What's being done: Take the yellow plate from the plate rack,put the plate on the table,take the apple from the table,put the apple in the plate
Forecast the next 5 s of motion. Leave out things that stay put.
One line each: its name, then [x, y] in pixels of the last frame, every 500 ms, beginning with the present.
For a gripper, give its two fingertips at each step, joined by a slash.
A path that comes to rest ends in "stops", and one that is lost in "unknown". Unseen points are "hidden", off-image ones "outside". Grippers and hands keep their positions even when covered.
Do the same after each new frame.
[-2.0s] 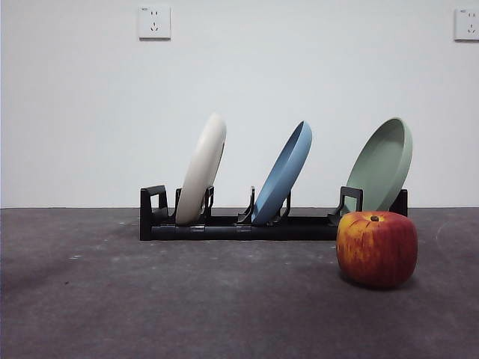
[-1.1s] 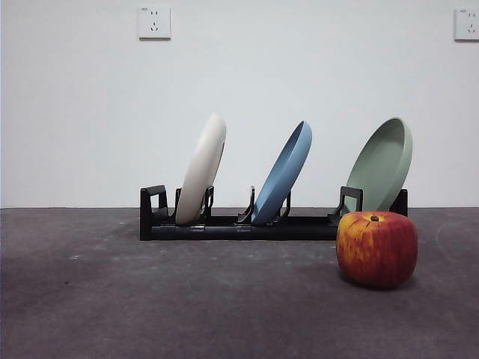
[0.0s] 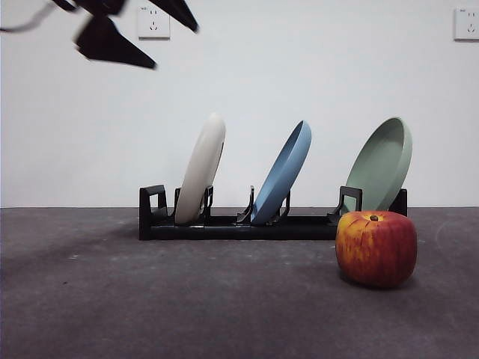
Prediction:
pale cream plate: [201, 169] [201, 169] [197, 154] [189, 114] [145, 74] [169, 175] [211, 263] [214, 269] stops
left gripper: [156, 67]/[198, 31] [197, 136]/[239, 117] [196, 123]/[229, 118] [189, 72]/[208, 74] [169, 40]/[178, 47] [203, 166]/[205, 181] [240, 265]/[246, 293] [229, 221]/[260, 271] outside outside outside
right gripper: outside outside outside outside outside outside outside outside [391, 70]/[454, 122] [339, 179]/[404, 195] [333, 237]/[411, 234]

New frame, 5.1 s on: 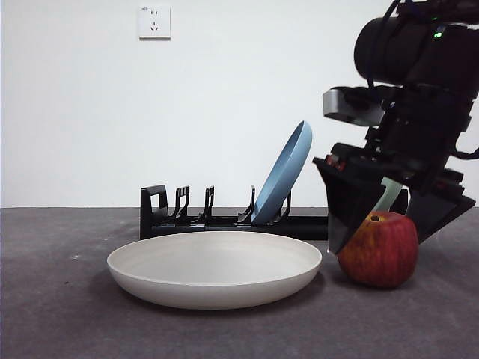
red and yellow apple: [376, 249] [379, 248] [367, 227] [292, 175] [239, 237] [230, 247] [225, 245] stops
right gripper: [332, 253]/[414, 244] [342, 254]/[413, 243] [332, 230]/[400, 219] [256, 174]/[323, 171] [202, 243]/[271, 231] [192, 252]/[264, 237] [198, 203]/[279, 206] [327, 72]/[385, 107] outside outside outside

